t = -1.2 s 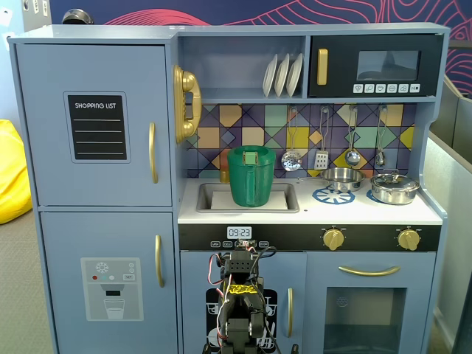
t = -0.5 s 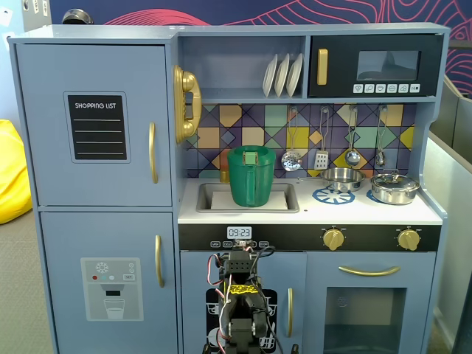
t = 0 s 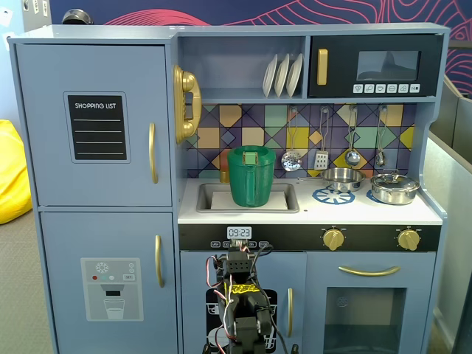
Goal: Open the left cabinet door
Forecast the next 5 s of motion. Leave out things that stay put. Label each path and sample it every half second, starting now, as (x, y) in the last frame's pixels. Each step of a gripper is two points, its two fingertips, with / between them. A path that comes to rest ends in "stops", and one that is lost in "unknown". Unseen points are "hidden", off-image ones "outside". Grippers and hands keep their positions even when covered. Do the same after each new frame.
blue cabinet door with shopping list: (97, 125) (97, 125) (97, 125) (96, 127) (92, 131) (91, 131) (90, 132) (84, 134) (61, 140) stops
gripper: (243, 310)/(242, 310) (194, 221)/(186, 222) (171, 165)/(158, 168) (156, 153)/(143, 157) (126, 159)/(115, 166) (136, 159)/(126, 166) (181, 162)/(168, 167) (162, 164)/(149, 170) (144, 171)/(131, 177) (239, 251)/(229, 251) (252, 302)/(248, 301)

